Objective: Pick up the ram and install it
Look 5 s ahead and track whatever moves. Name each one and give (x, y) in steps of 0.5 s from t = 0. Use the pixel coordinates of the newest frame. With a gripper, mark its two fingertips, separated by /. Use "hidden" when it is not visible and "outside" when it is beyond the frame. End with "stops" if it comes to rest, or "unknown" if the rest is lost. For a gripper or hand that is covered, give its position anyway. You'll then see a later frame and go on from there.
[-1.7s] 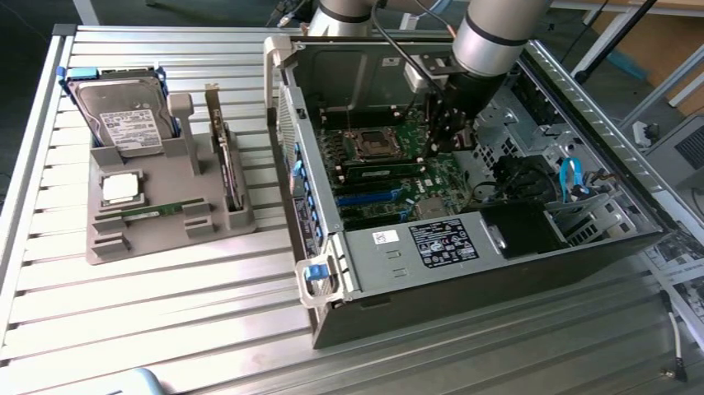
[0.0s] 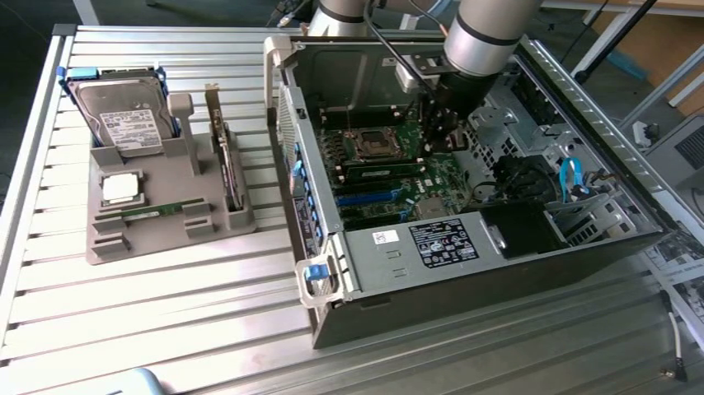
gripper: (423, 155)/(423, 155) (417, 155)/(417, 155) (411, 156)/(411, 156) (405, 156)/(405, 156) (398, 157)/(398, 157) (391, 158)/(391, 158) (383, 158)/(383, 159) (376, 159)/(376, 159) stops

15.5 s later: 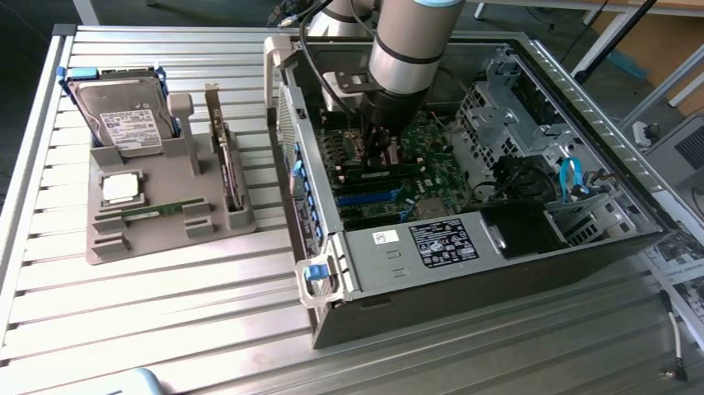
gripper: (368, 169)/(368, 169) (368, 170)/(368, 170) (368, 170)/(368, 170) (368, 170)/(368, 170) (368, 170)/(368, 171) (368, 170)/(368, 171) (368, 169)/(368, 169) (369, 166)/(369, 166) (371, 162)/(371, 162) (372, 158)/(372, 158) (373, 154)/(373, 155)

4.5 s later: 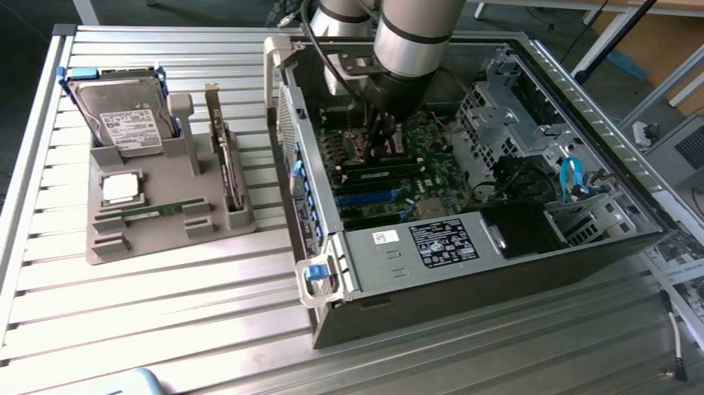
gripper: (372, 158)/(372, 158) (373, 154)/(373, 155) (375, 151)/(375, 151) (376, 147)/(376, 147) (378, 142)/(378, 142) (379, 137)/(379, 137) (381, 130)/(381, 130) (384, 123)/(384, 123) (386, 118)/(386, 118) stops

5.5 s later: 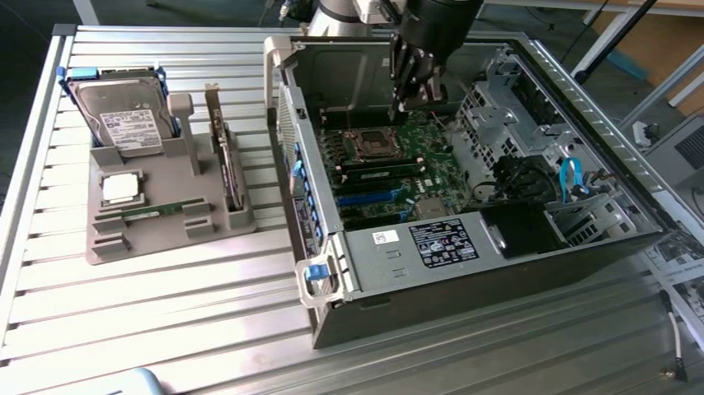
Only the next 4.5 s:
gripper: (400, 117)/(401, 117) (410, 116)/(410, 116) (419, 116)/(419, 116) stops

